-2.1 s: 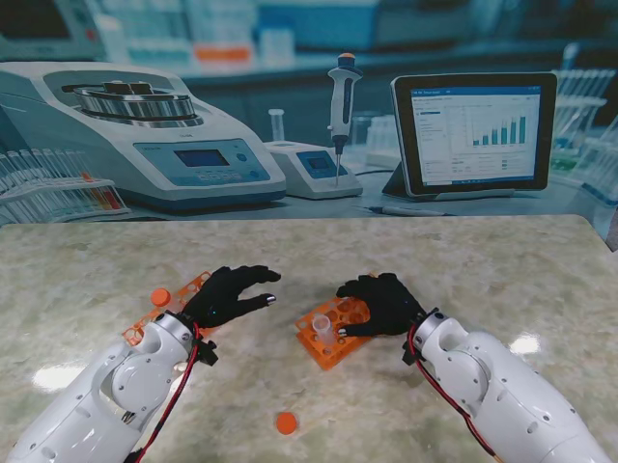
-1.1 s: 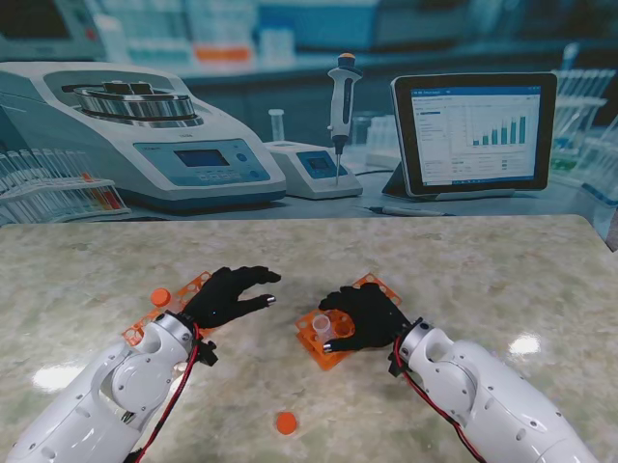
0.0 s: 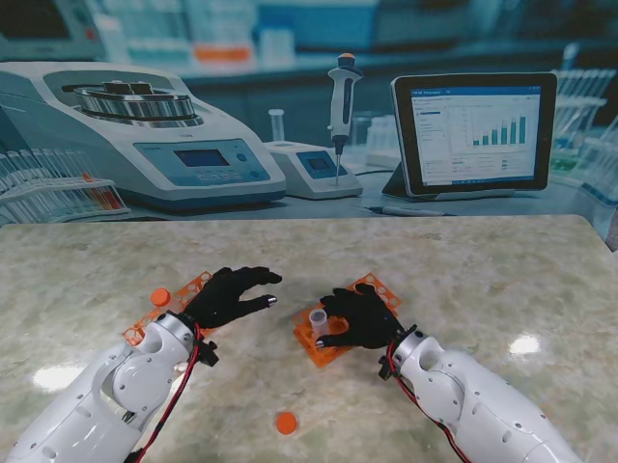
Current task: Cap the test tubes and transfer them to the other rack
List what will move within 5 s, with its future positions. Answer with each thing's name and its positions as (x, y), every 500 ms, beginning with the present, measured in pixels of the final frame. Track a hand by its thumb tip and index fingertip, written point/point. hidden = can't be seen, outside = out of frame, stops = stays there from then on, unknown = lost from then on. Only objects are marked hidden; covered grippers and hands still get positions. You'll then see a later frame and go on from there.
clear test tube: (321, 327) (323, 327) (322, 326) (320, 322) (320, 314) (320, 305) (319, 302) (318, 301) (318, 300) (320, 300) (323, 296)
right hand: (318, 342)/(323, 302) (319, 342)/(323, 303) (318, 340)/(321, 305) (315, 337)/(321, 305) (314, 326)/(321, 297) (312, 315)/(322, 288) (310, 311)/(320, 285) (308, 310)/(318, 283) stops

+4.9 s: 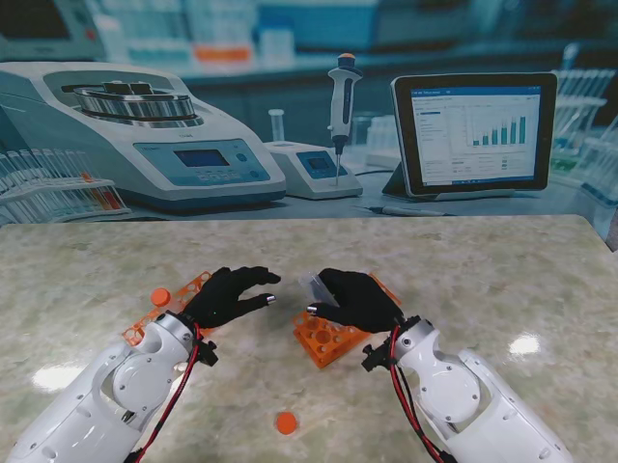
clear test tube: (323, 297) (323, 291) (332, 293) (334, 292) (337, 292) (340, 295) (342, 305) (347, 307) (352, 306) (355, 306) (358, 309)
left hand: (273, 298)/(279, 279) (273, 298)/(279, 279) (273, 298)/(280, 280) (274, 298)/(281, 280) (275, 298)/(281, 281) (276, 301)/(282, 283) (274, 318)/(282, 299) (276, 347)/(285, 326) (286, 373)/(297, 348) (294, 397)/(310, 370) (293, 414)/(312, 388)
right hand: (309, 310)/(321, 279) (308, 306)/(318, 278) (311, 308)/(319, 278) (311, 308)/(322, 276) (311, 309)/(325, 275) (315, 310)/(331, 283) (319, 320)/(335, 294) (323, 321)/(340, 296) (330, 320)/(346, 295) (332, 319)/(349, 294) (336, 321)/(351, 296)

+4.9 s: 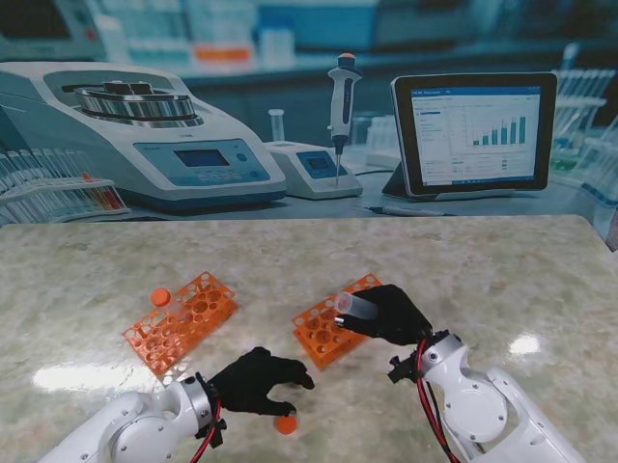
clear test tube: (358, 308) (358, 314) (360, 321) (360, 324) (362, 323) (366, 316) stops
orange screw cap: (286, 422) (286, 422) (286, 422) (285, 423) (285, 410) (286, 397) (277, 384) (269, 371) stops
left hand: (294, 412)/(312, 386) (293, 424)/(312, 400) (288, 437)/(308, 413) (283, 444)/(302, 424) (283, 425)/(301, 415) (283, 408)/(299, 405) (274, 394)/(290, 391) (264, 379)/(281, 377) (263, 378)/(278, 376) stops
right hand: (336, 320)/(351, 295) (335, 327)/(351, 301) (337, 334)/(351, 308) (336, 337)/(351, 310) (338, 335)/(353, 309) (340, 334)/(355, 308) (341, 332)/(357, 305) stops

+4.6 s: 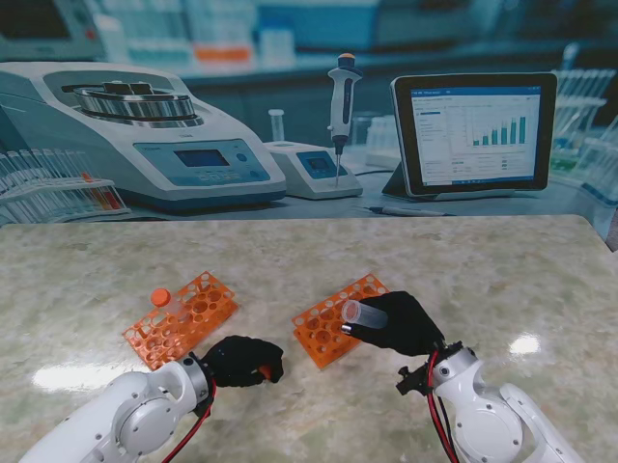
orange screw cap: (266, 370) (266, 370) (266, 370) (266, 369) (265, 368) (264, 369) (265, 367) (266, 362) (271, 355) (277, 342) (284, 328)
left hand: (263, 380)/(275, 379) (263, 379)/(275, 379) (263, 378)/(274, 378) (263, 376)/(274, 378) (261, 376)/(272, 379) (261, 377)/(270, 380) (262, 375)/(272, 378) (264, 370)/(274, 374) (269, 361)/(279, 366) (275, 348)/(286, 353) (280, 335)/(291, 339)

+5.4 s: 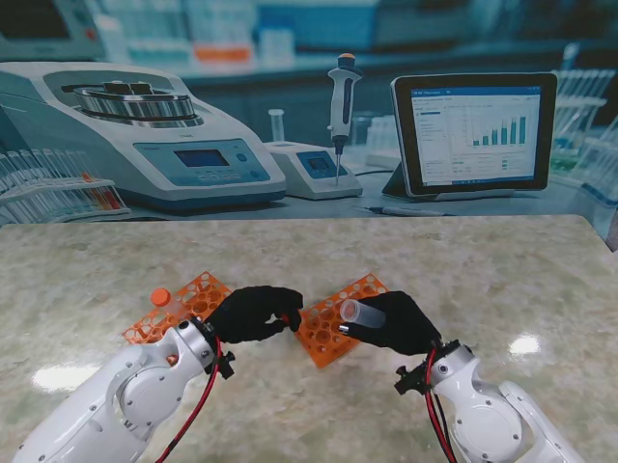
orange screw cap: (289, 317) (299, 300) (306, 291) (312, 288) (319, 292) (327, 300) (332, 307) (336, 313) (343, 313) (346, 310) (350, 310)
left hand: (284, 324)/(295, 328) (291, 309)/(302, 314) (297, 303)/(309, 306) (302, 302)/(315, 304) (308, 306)/(321, 310) (316, 314)/(327, 318) (318, 323)/(331, 326) (322, 330)/(335, 336) (328, 329)/(342, 335) (332, 326)/(345, 329) (338, 325)/(350, 326)

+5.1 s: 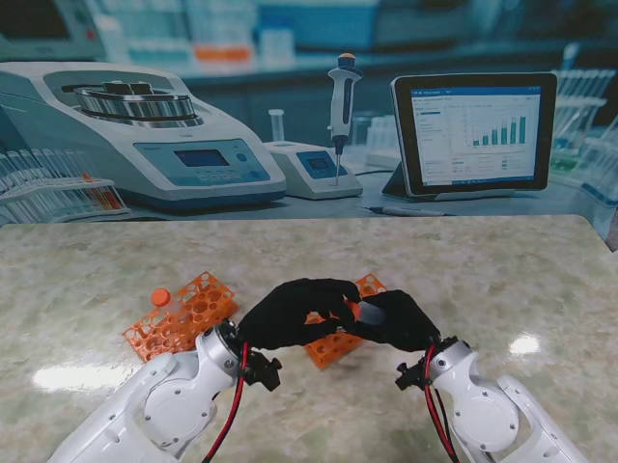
left hand: (339, 325)/(351, 326) (344, 326)/(356, 326) (347, 325)/(360, 324) (350, 324)/(363, 322) (351, 320)/(364, 316) (354, 316)/(369, 307) (355, 315)/(370, 304) (354, 314)/(369, 301) (354, 313)/(369, 299) (355, 312)/(369, 298) (352, 312)/(366, 295)

